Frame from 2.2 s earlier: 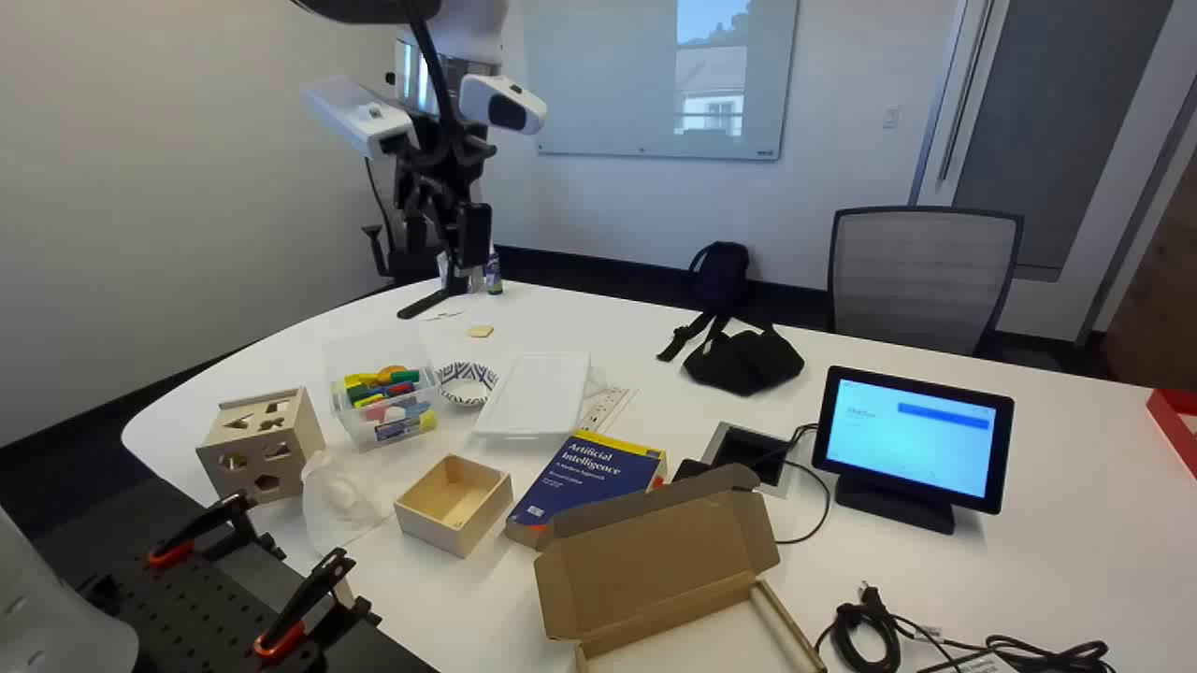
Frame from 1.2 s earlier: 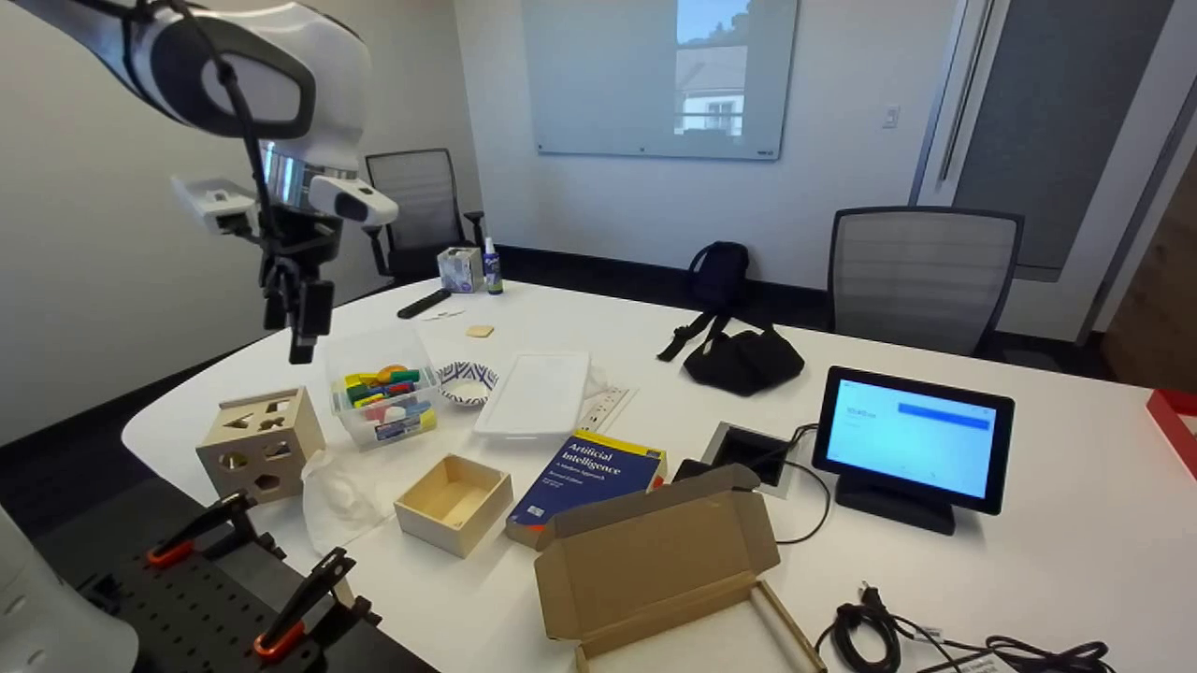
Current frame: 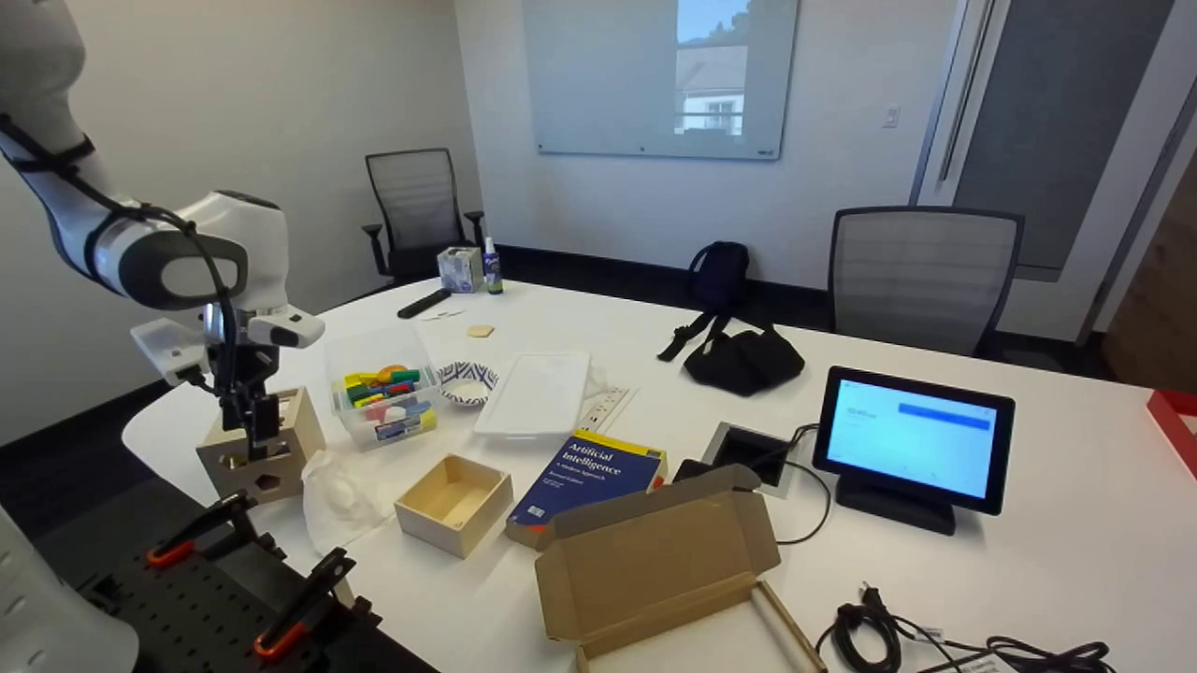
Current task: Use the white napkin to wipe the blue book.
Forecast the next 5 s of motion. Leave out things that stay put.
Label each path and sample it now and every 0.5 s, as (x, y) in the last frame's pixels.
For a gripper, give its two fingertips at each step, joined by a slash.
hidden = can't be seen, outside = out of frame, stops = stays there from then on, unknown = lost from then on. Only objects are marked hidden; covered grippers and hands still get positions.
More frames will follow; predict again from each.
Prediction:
white napkin: (342, 497) (342, 497) (343, 500) (345, 505) (346, 507) (362, 494) (411, 468) (479, 437) (536, 439) (577, 459) (603, 466)
gripper: (259, 456)/(233, 428) (274, 497)/(254, 467) (298, 502)/(276, 473) (326, 503)/(304, 479) (330, 503)/(320, 493) (342, 490)/(341, 489) (387, 431)/(387, 430) (464, 397)/(464, 397) (526, 424)/(525, 423) (563, 458)/(563, 458) (610, 461)/(609, 461)

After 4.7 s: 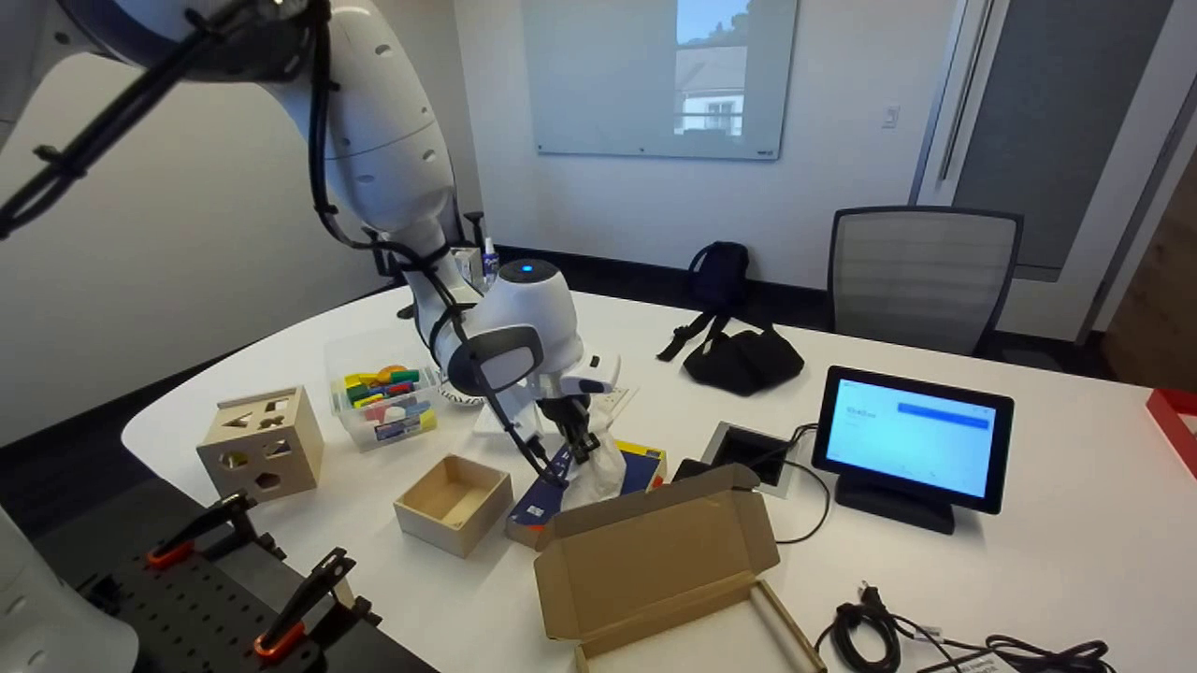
white napkin: (593, 466) (612, 466) (610, 464) (593, 468) (610, 478) (613, 482) (583, 486) (577, 487) (595, 485) stops
gripper: (583, 460)/(583, 459) (622, 462)/(621, 461) (597, 453)/(596, 452) (578, 452)/(577, 451) (611, 474)/(611, 474) (605, 470)/(604, 470) (571, 459)/(571, 458) (563, 477)/(562, 476) (600, 484)/(600, 483) (552, 468)/(551, 467) (533, 484)/(532, 483)

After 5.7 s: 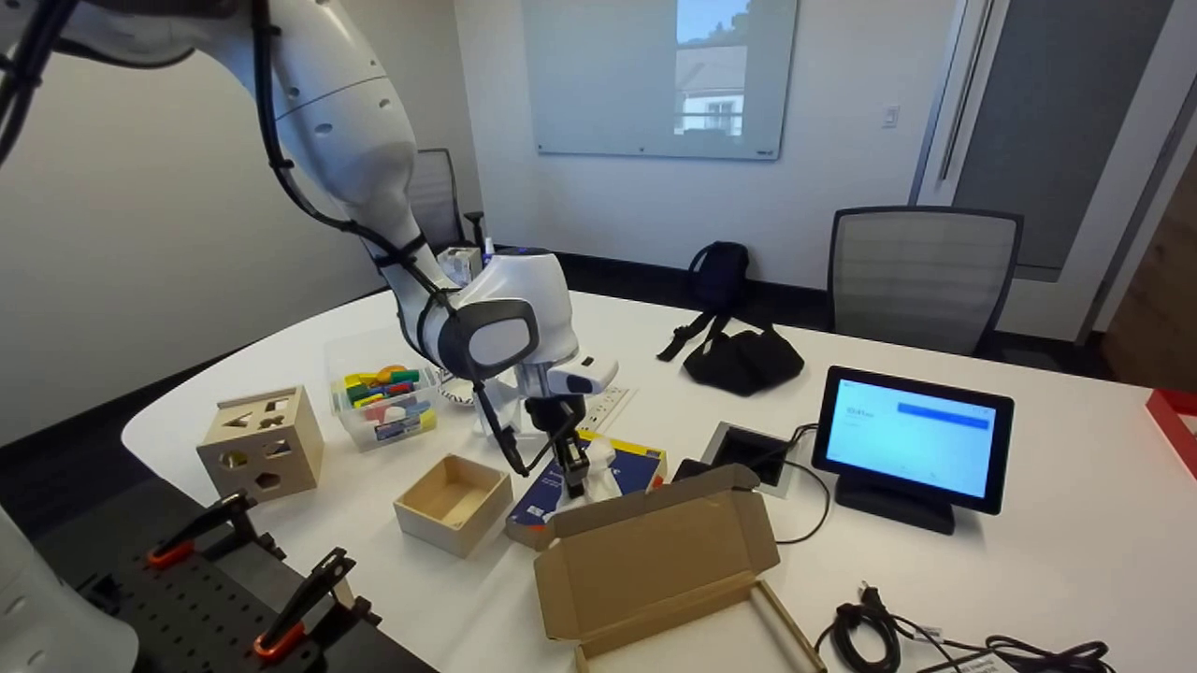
white napkin: (591, 479) (598, 470) (604, 462) (582, 454) (560, 447) (517, 437) (377, 437) (279, 470) (270, 500) (290, 512) (301, 517)
gripper: (579, 493)/(578, 493) (570, 470)/(570, 469) (596, 451)/(596, 450) (590, 447)/(590, 447) (581, 442)/(581, 441) (504, 412)/(504, 411) (359, 404)/(358, 403) (240, 444)/(239, 443) (258, 471)/(257, 471) (268, 485)/(265, 483) (303, 487)/(276, 467)

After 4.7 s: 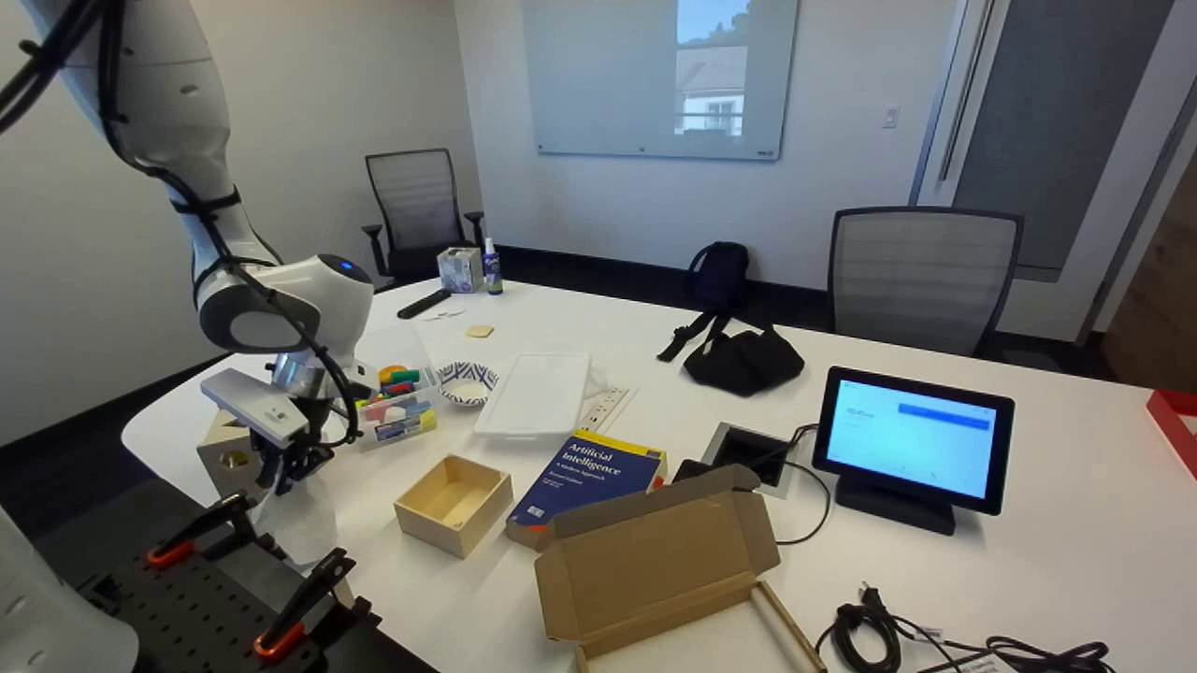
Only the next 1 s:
gripper: (284, 491)/(269, 482) (316, 478)/(278, 450) (342, 434)/(296, 413)

